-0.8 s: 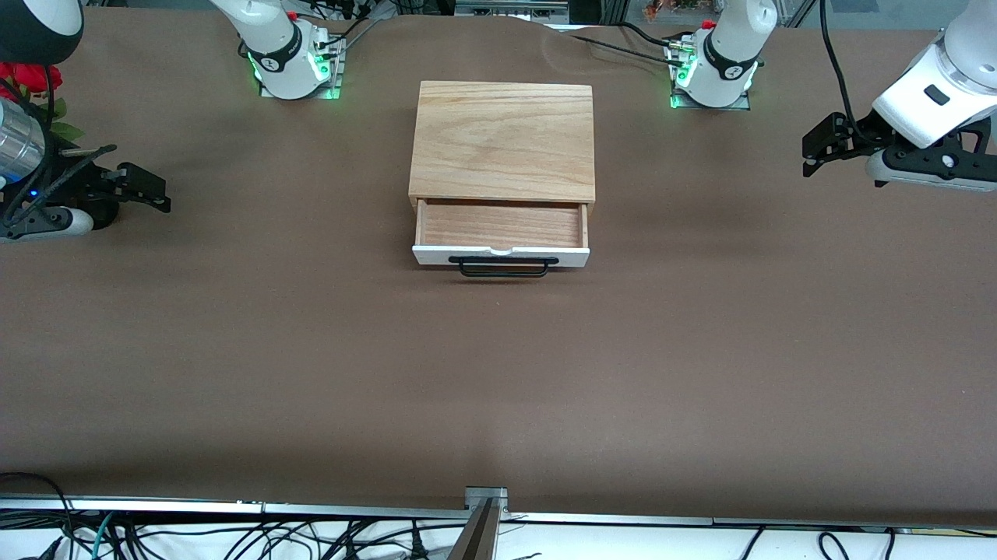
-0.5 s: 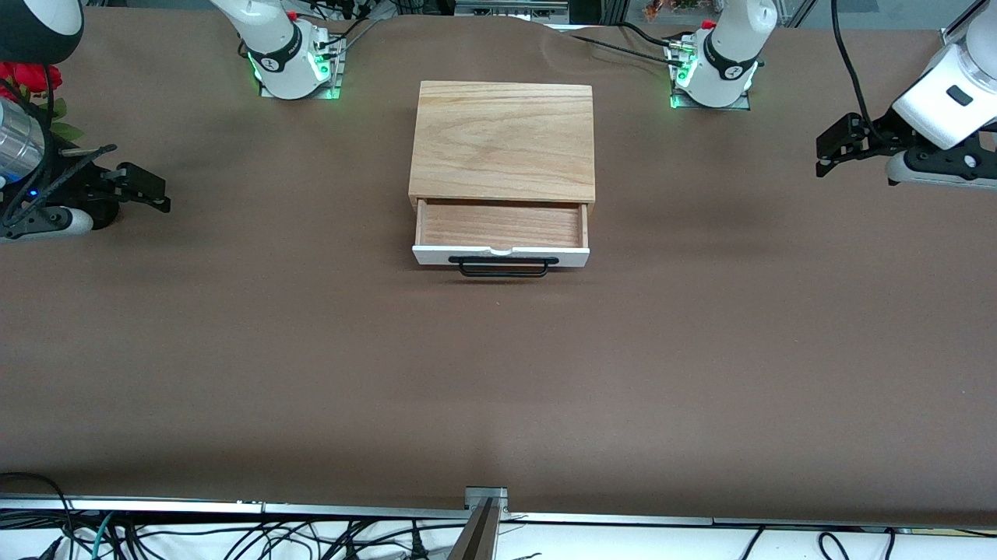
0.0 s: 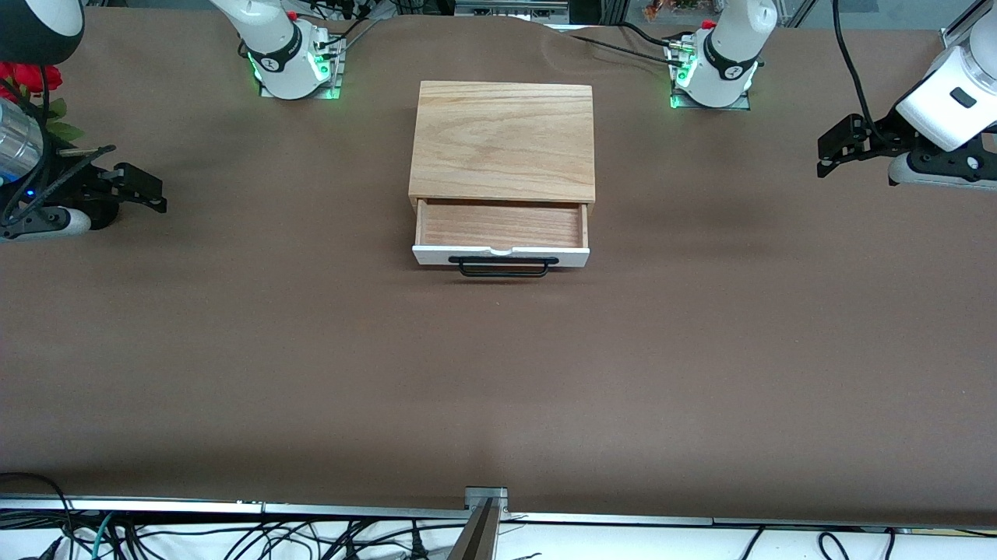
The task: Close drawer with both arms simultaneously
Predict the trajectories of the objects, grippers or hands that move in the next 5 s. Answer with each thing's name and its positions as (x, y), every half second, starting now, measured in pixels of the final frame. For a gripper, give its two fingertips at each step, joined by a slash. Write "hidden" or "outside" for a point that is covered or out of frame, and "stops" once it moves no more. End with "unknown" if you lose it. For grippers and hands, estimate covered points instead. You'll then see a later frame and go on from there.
robot's left gripper: (820, 172)/(886, 179) (820, 172)/(886, 179) (822, 171)/(887, 178) (821, 169)/(886, 175) (820, 168)/(885, 174) (819, 166)/(883, 172) (743, 183)/(791, 198) (629, 252)/(670, 268) (537, 265)/(575, 279) (526, 263)/(563, 275) (523, 255)/(559, 267)
robot's right gripper: (101, 213)/(162, 207) (105, 213)/(165, 207) (107, 213)/(168, 206) (107, 213)/(168, 206) (108, 213)/(168, 206) (108, 213)/(168, 206) (164, 221)/(216, 209) (292, 270)/(330, 258) (387, 280)/(424, 273) (405, 270)/(441, 265) (420, 260)/(455, 255)

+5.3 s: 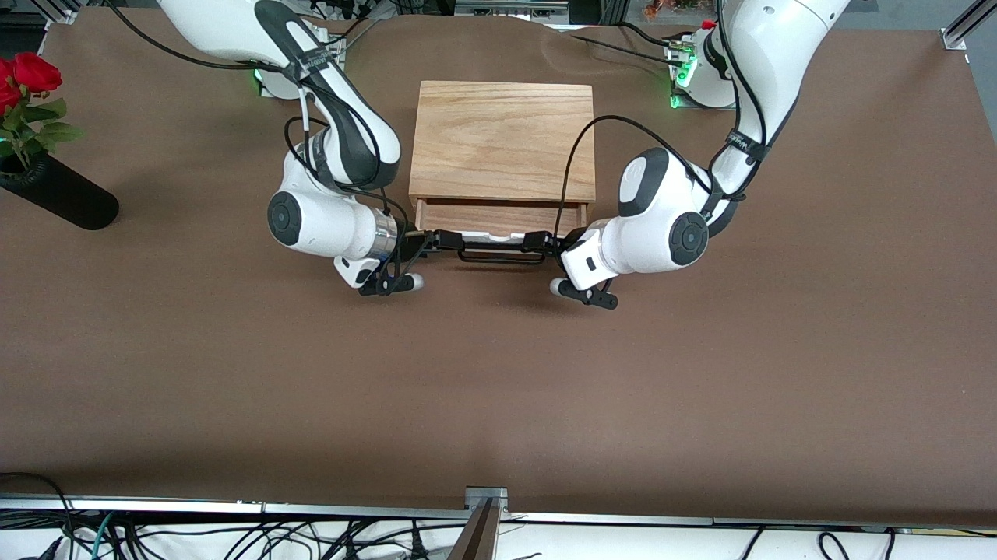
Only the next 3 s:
wooden drawer with white front: (502, 198) (502, 173) (502, 166) stops
robot's left gripper: (522, 248)/(558, 260) (523, 219)/(559, 234) (527, 206)/(562, 221) (535, 212)/(572, 228) (639, 247)/(686, 262) (796, 239)/(859, 245) (827, 204)/(893, 208)
robot's right gripper: (426, 253)/(462, 248) (423, 227)/(459, 221) (422, 218)/(458, 211) (407, 228)/(444, 223) (269, 256)/(316, 250) (165, 242)/(220, 237) (123, 214)/(181, 211)

